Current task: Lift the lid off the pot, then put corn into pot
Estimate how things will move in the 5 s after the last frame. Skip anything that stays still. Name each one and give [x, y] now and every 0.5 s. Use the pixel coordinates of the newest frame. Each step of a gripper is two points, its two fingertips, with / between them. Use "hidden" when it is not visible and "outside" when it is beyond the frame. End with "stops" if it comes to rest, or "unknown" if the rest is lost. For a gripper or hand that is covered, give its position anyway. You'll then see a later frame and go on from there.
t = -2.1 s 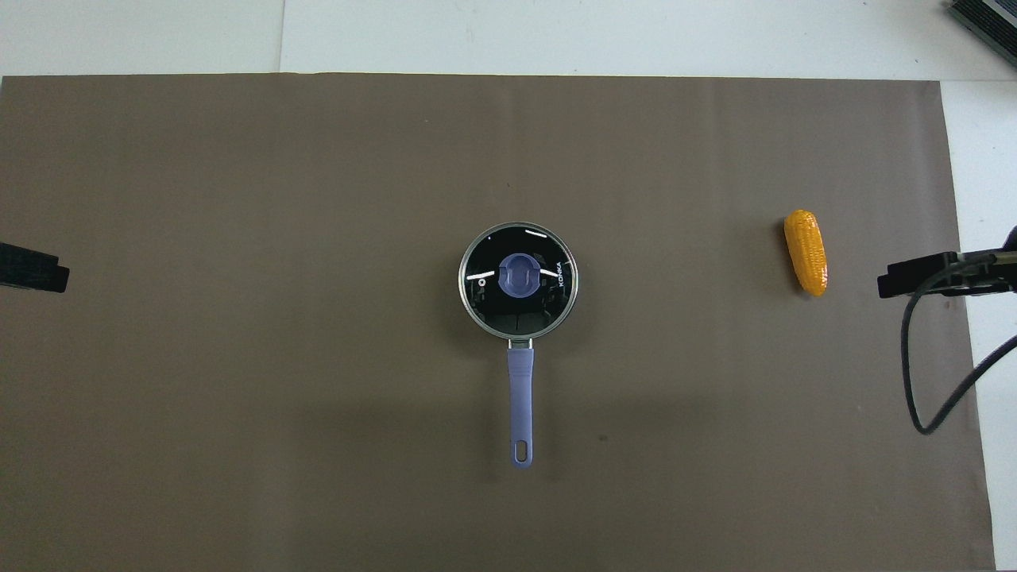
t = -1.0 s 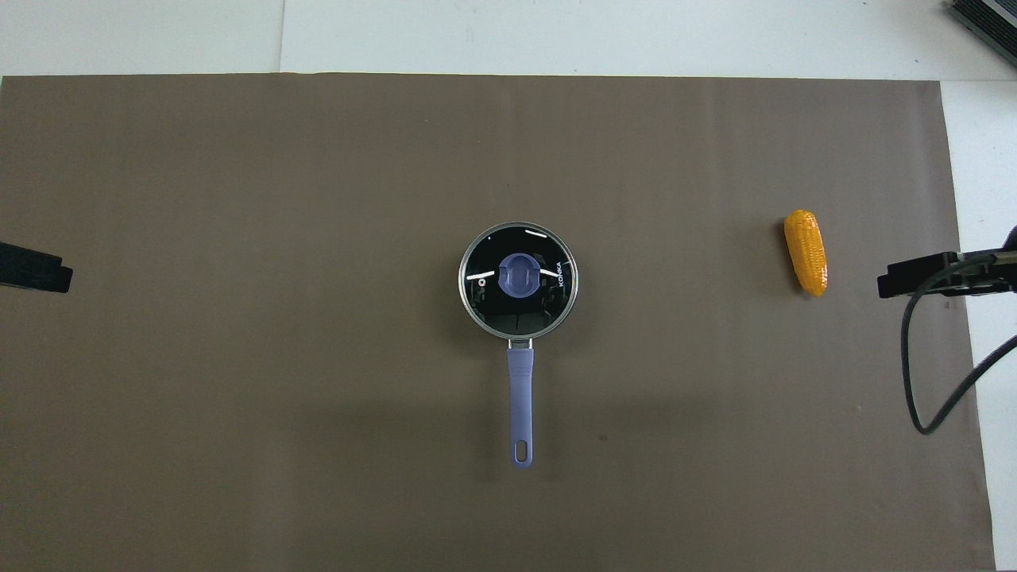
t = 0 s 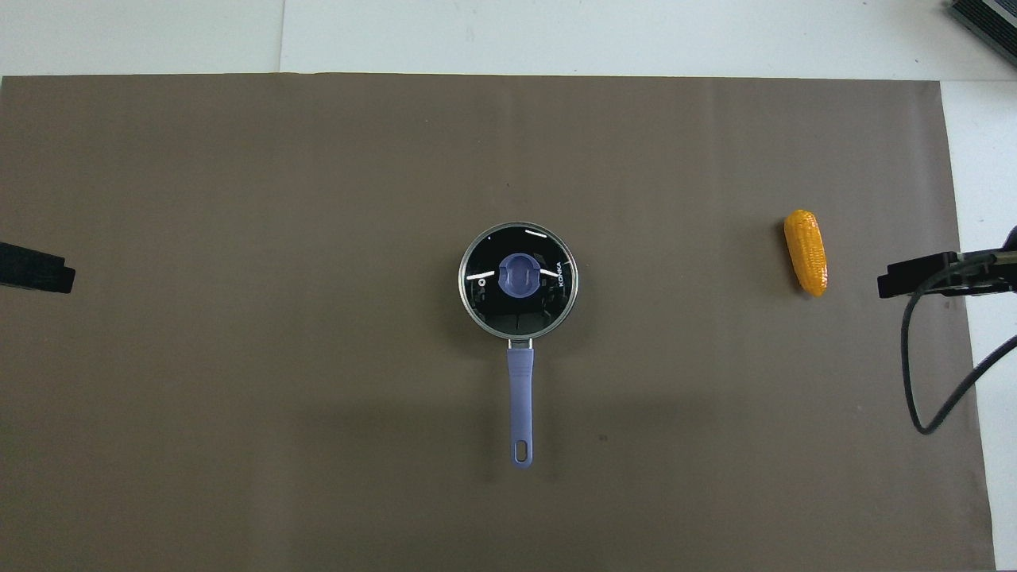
yellow corn cob: [806, 253] [806, 253] [806, 253] [806, 253] [806, 253] [806, 253] [806, 253] [809, 251] [827, 245] [845, 246] [839, 247]
robot's left gripper: [59, 279]/outside [73, 278]/outside [129, 266]/[29, 248] [285, 250]/[194, 234] [402, 252]/[322, 239] [495, 262]/[423, 255] [531, 275]/[465, 272] [545, 277]/[482, 272] [553, 277]/[490, 271] stops
robot's right gripper: [972, 285]/[886, 287] [972, 285]/[886, 287] [973, 285]/[888, 287] [958, 255]/[877, 254] [891, 230]/[827, 232] [842, 225]/[788, 226] [828, 223]/[775, 224] [811, 220]/[787, 222] [828, 209]/[803, 214] [849, 210]/[821, 216] [840, 211]/[813, 216]

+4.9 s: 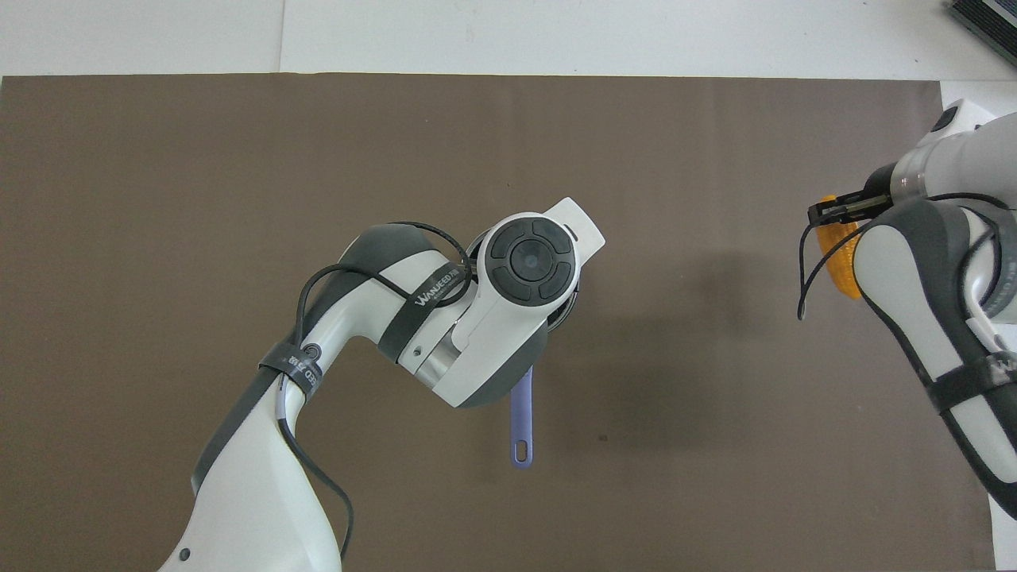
glass lid with blue knob: [518, 281] [518, 281] [517, 278] [495, 259] [413, 216] [333, 191] [263, 194] [217, 219] [202, 237] [206, 240] [209, 242]
yellow corn cob: [841, 248] [836, 243] [835, 256] [813, 268] [722, 281] [617, 280] [533, 269] [513, 282] [512, 287] stops
robot's left gripper: [547, 278]/[490, 273] [538, 277]/[499, 274] [538, 274]/[498, 271] [520, 261]/[479, 259] [434, 207]/[392, 209] [345, 181]/[302, 182] [270, 188]/[229, 185] [225, 217]/[186, 212] [207, 230]/[170, 227] [210, 235]/[174, 233] [215, 234]/[171, 231]
robot's right gripper: [841, 211]/[814, 217] [838, 207]/[810, 212] [836, 218]/[806, 222] [819, 224]/[789, 228] [734, 239]/[703, 239] [629, 249]/[599, 247] [546, 230]/[519, 227] [527, 238]/[500, 235] [530, 254]/[504, 253] [526, 262]/[501, 262] [531, 269]/[505, 270]

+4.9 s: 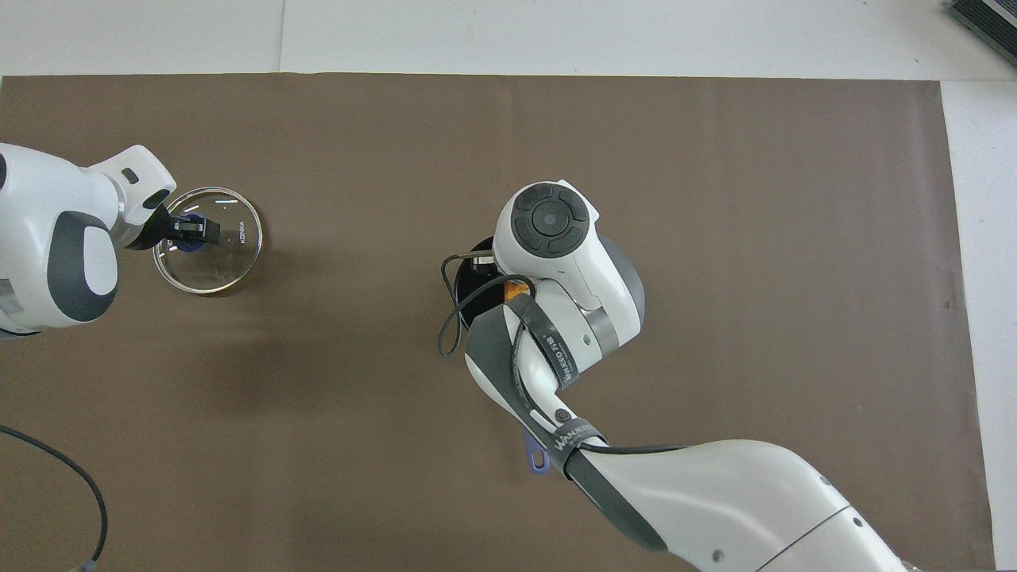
robot's left gripper: [212, 234]/[176, 232] [216, 225]/[159, 222] [193, 197]/[130, 190] [143, 186]/[67, 174] [122, 204]/[38, 188] [107, 219]/[19, 202] [78, 263]/outside [78, 274]/outside [75, 281]/outside [69, 288]/outside [70, 288]/outside
robot's right gripper: [530, 267]/[504, 268] [532, 270]/[507, 271] [546, 264]/[488, 266] [567, 250]/[503, 249] [696, 221]/[624, 220] [887, 230]/[802, 234] [930, 264]/[839, 268] [988, 278]/[897, 277] outside/[939, 276] outside/[951, 276] outside/[947, 278]

